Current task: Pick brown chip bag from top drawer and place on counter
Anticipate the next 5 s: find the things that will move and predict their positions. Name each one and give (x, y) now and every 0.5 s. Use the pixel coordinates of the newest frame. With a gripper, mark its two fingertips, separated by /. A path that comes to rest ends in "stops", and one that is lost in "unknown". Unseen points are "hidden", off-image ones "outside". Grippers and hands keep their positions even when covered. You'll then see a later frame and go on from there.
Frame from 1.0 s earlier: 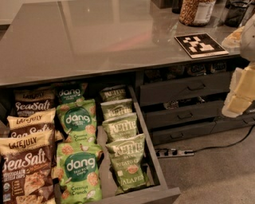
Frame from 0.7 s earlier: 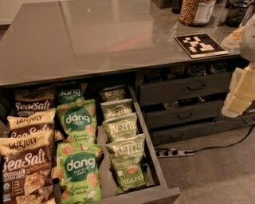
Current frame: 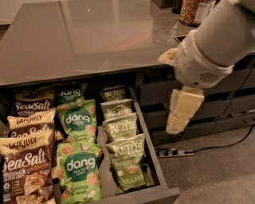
robot gripper: (173, 132)/(160, 60) (148, 135)/(134, 67) (123, 138)/(107, 74) (103, 140)/(87, 79) (92, 139)/(78, 81) (71, 151)/(54, 94) (52, 162)/(35, 108) (39, 169)/(26, 116) (30, 173)/(22, 121) (28, 177)/(24, 125) (28, 181)/(26, 129)

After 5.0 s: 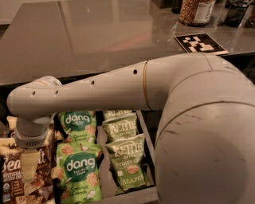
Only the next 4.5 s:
brown chip bag: (27, 171) (27, 171) (27, 171) (26, 172) (26, 172) (25, 172) (27, 171) (32, 167) (37, 157) (46, 137)
green Dang rice chip bag: (79, 175) (79, 175) (79, 175) (79, 175) (79, 175) (79, 175) (79, 175) (81, 174) (86, 173) (86, 173)
robot gripper: (28, 181)/(26, 129) (24, 181)/(24, 132) (19, 181)/(21, 135) (16, 177)/(19, 141) (14, 166)/(17, 151) (14, 164)/(16, 154) (16, 162)/(17, 154) (21, 154)/(22, 147) (29, 137)/(29, 131) (27, 121)/(27, 116)

